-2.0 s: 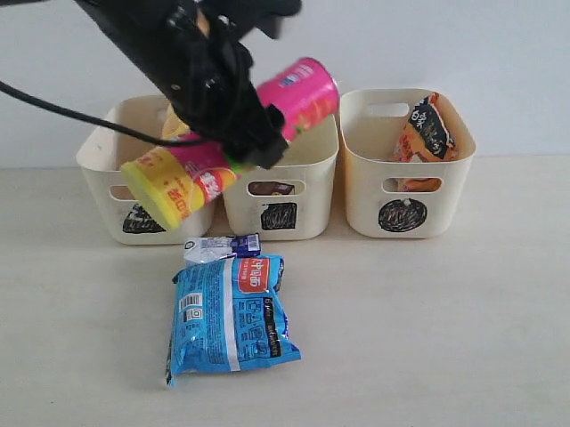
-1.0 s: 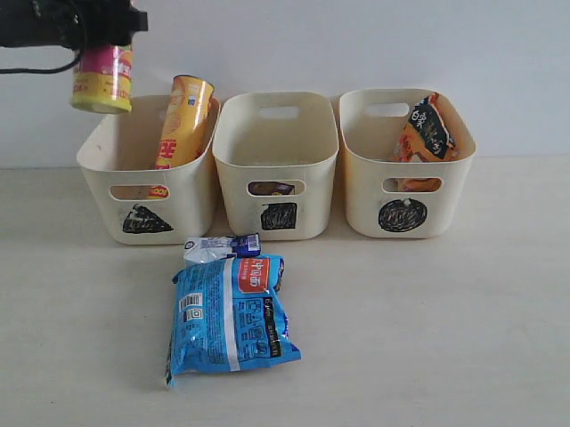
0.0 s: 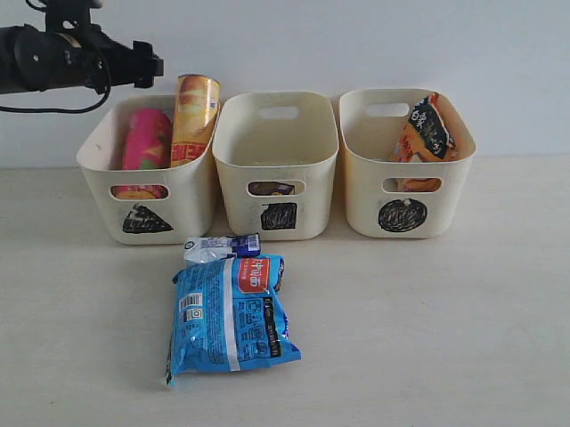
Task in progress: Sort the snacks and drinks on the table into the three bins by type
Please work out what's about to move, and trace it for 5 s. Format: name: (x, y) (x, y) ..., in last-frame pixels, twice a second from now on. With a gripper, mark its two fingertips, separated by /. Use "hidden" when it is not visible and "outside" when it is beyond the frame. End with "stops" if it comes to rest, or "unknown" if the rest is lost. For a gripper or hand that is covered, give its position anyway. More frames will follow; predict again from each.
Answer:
pink chip can: (144, 165) (153, 178) stops
robot's left gripper: (104, 56)/(160, 62) (106, 42)/(115, 43) (99, 96)/(103, 96) outside outside outside outside outside outside outside outside
robot's right gripper: outside outside outside outside outside outside (538, 153)/(538, 153) (375, 243)/(378, 244) (311, 234)/(357, 260) (274, 295)/(323, 308) (245, 285)/(291, 299)

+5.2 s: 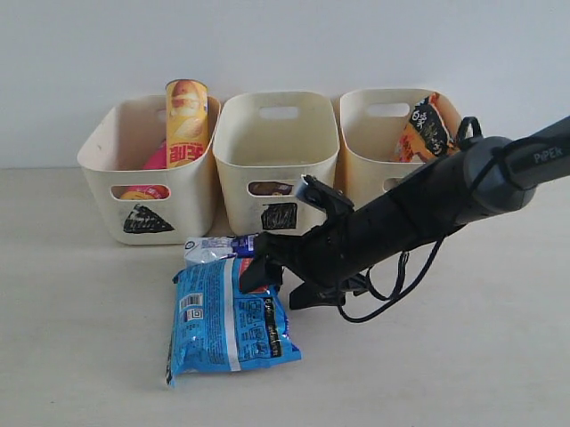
blue snack bag: (230, 315) (230, 315) (222, 317) (255, 272) (333, 154) (406, 20) (405, 96) (399, 159) stops
robot's right gripper: (240, 287)/(286, 302) (225, 295)/(271, 312) (235, 308)/(257, 317) (235, 236)/(237, 237) (342, 128)/(343, 128) outside (415, 50)/(416, 50) (383, 97)/(432, 103) (390, 40)/(436, 43) (401, 54)/(441, 59) (329, 140)/(367, 145)

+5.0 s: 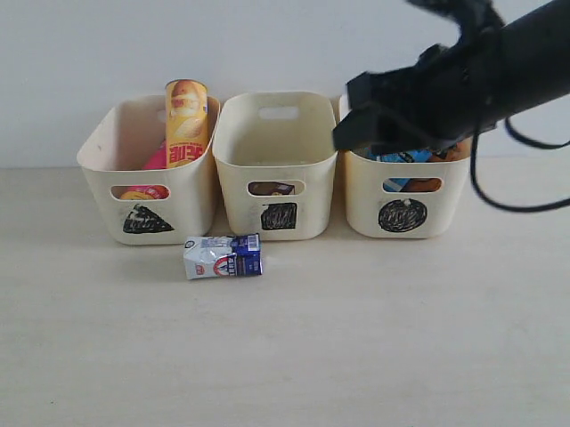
blue and white milk carton: (223, 257) (223, 257) (223, 257) (222, 257) (221, 260) (221, 253) (210, 172) (266, 52) (280, 106) (278, 174) (279, 187)
robot's right gripper: (329, 140)/(367, 145) (222, 237)/(275, 217) (190, 256)/(225, 212) (200, 274)/(219, 223) (207, 280)/(219, 241) (207, 283)/(221, 251) (190, 185)/(214, 155) (243, 55)/(277, 41) (260, 100)/(290, 89) (249, 77)/(300, 60) (303, 104)/(304, 104)

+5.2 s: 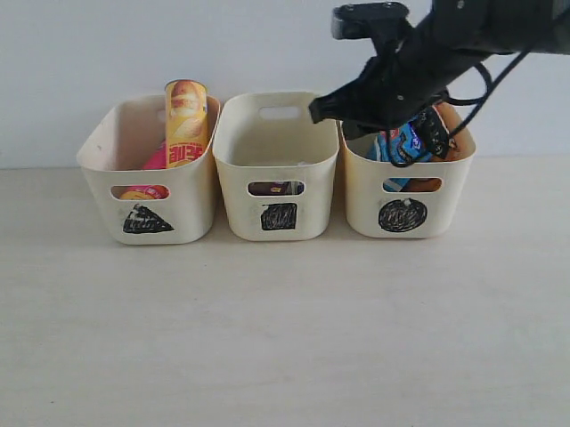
robot's right gripper: (346, 132)/(347, 132) (520, 120)/(521, 120) outside outside outside outside outside stops

